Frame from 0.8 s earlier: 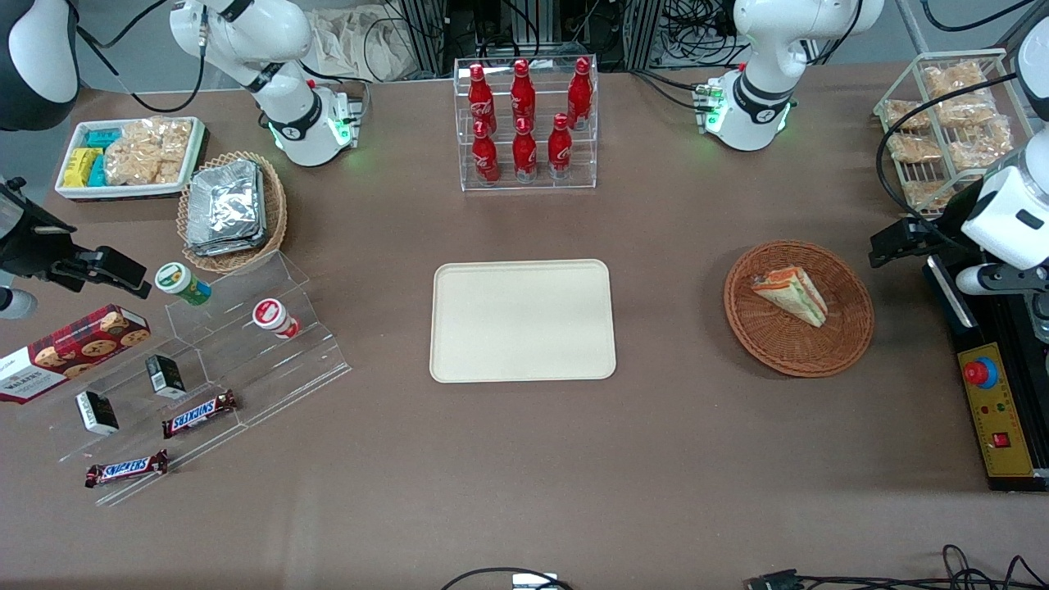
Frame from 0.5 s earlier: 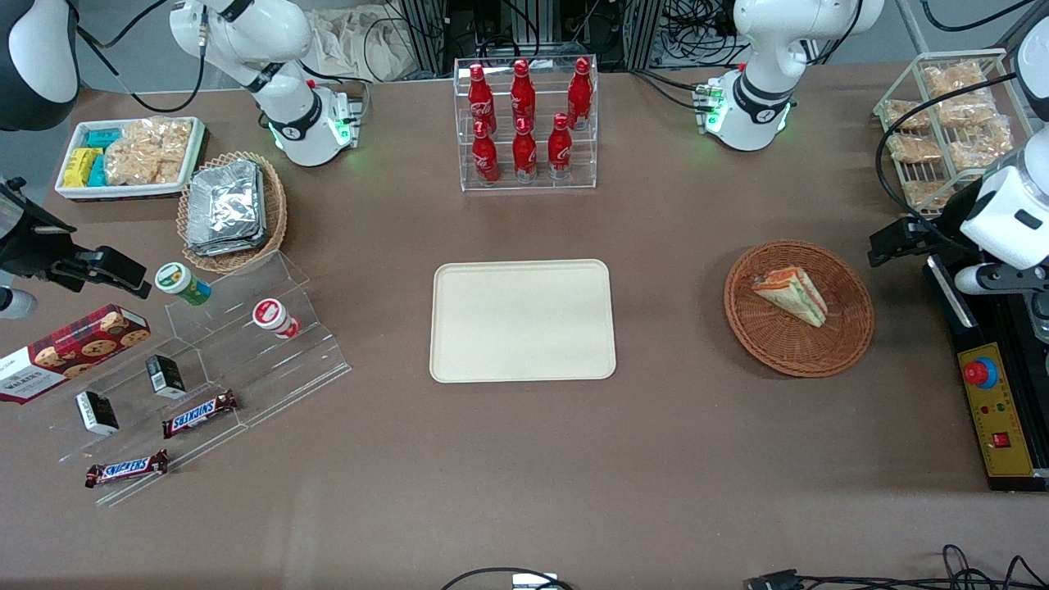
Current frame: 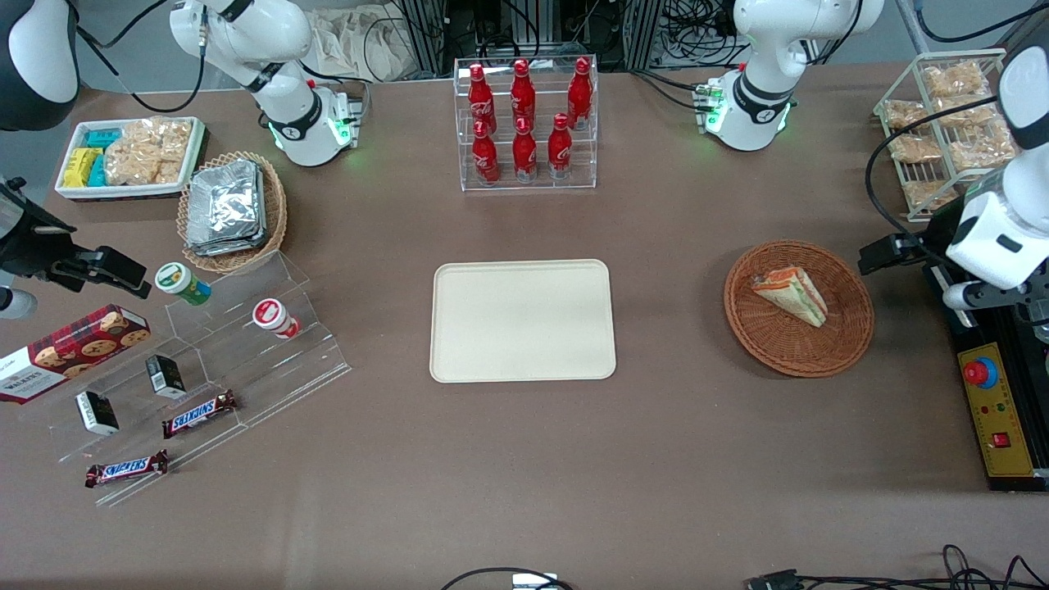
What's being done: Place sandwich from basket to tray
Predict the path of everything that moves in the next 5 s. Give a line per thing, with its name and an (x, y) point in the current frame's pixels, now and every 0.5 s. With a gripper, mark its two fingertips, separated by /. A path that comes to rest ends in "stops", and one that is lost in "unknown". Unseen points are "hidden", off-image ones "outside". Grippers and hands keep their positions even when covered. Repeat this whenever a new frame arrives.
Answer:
wrapped triangular sandwich: (793, 293) (793, 293) (793, 293) (793, 293) (793, 293) (793, 293) (793, 293) (795, 294) (806, 298) (758, 302) (709, 306)
gripper: (864, 268)/(925, 260) (830, 295)/(878, 277) (803, 301)/(843, 274) (791, 301)/(827, 272) (781, 298)/(814, 270) (778, 298)/(809, 271) (783, 299)/(810, 274) (790, 294)/(800, 283) (805, 294)/(810, 290) (794, 301)/(802, 298) (736, 300)/(745, 299)

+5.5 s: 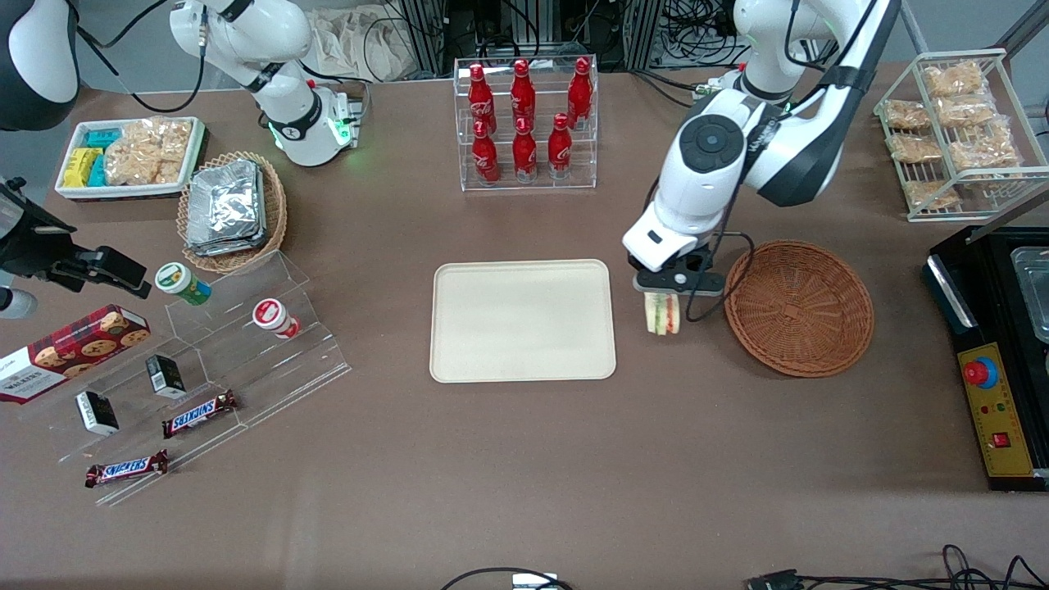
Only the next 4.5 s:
wrapped triangular sandwich: (662, 310) (626, 308) (595, 305) (579, 301) (570, 297) hidden hidden (569, 295) stops
gripper: (657, 281)/(666, 282) (603, 275)/(611, 275) (579, 286)/(590, 288) (566, 283)/(577, 286) (564, 285)/(583, 288) (554, 298)/(598, 299) (599, 336)/(648, 326) (691, 364)/(742, 342) (747, 352)/(802, 333) (841, 306)/(902, 297)

